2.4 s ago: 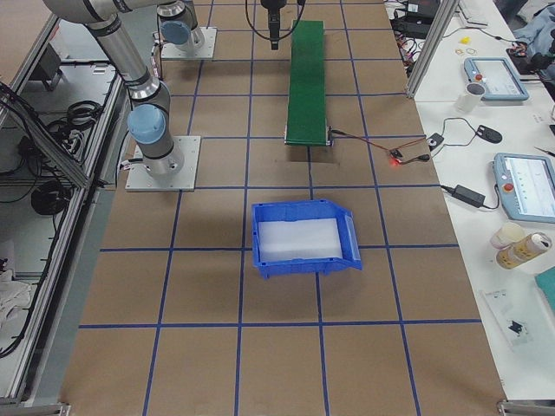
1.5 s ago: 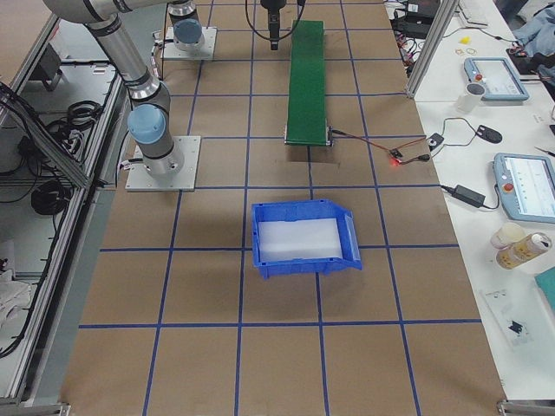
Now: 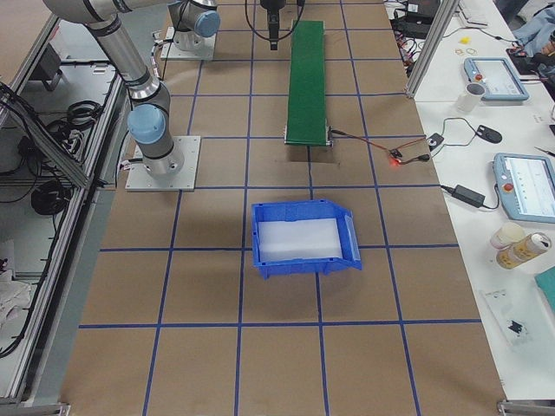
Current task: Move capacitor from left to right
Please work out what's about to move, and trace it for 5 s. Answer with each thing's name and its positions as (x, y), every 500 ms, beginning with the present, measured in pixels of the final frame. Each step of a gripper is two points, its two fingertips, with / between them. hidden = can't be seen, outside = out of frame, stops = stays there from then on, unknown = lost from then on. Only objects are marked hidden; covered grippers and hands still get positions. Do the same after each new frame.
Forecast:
robot's left gripper: outside outside outside/(278, 1) outside/(279, 5) outside/(278, 4) outside/(278, 2) outside (312, 5)/(311, 8) (313, 18)/(311, 21) (311, 21)/(309, 24) (308, 23)/(307, 26)

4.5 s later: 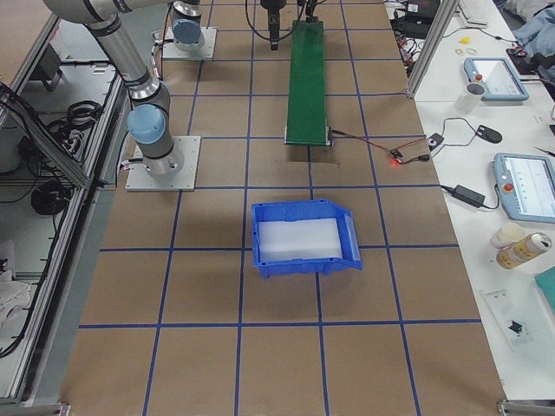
small dark cylindrical capacitor: (312, 19) (311, 22) (310, 25) (310, 31) (310, 36) hidden hidden hidden hidden hidden hidden
robot's left gripper: (311, 21)/(309, 24) (308, 23)/(307, 26) (305, 5)/(304, 14) outside outside outside outside outside stops
robot's right gripper: (275, 34)/(275, 51) (275, 34)/(276, 51) (275, 35)/(276, 51) (276, 35)/(276, 51) (285, 42)/(286, 58) (305, 76)/(306, 92) (305, 91)/(306, 107) (307, 92)/(308, 110) stops

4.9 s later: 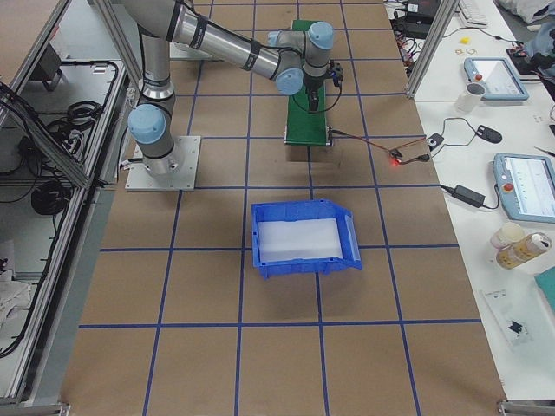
small dark cylindrical capacitor: hidden hidden hidden (309, 88) (309, 96) (309, 102) (309, 109) (316, 113) (321, 137) (323, 181) (323, 216)
robot's right gripper: (309, 95)/(311, 113) (309, 95)/(311, 113) (311, 94)/(311, 112) (310, 89)/(308, 106) (310, 88)/(308, 104) (310, 92)/(308, 108) (309, 100)/(309, 114) (310, 112)/(311, 117) (321, 113)/(322, 119) (320, 151)/(323, 159) (316, 223)/(321, 231)

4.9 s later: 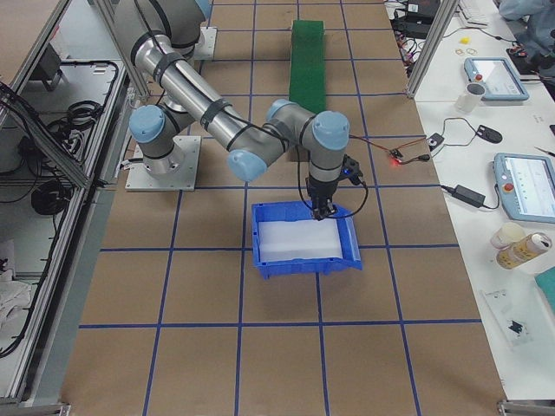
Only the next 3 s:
small dark cylindrical capacitor: (324, 213) (319, 226) (315, 238) (310, 250) stops
robot's right gripper: (316, 210)/(321, 218) (310, 241)/(314, 249) (306, 239)/(312, 252) (306, 184)/(315, 209) (302, 107)/(307, 128) (291, 64)/(293, 81) (288, 57)/(290, 73)

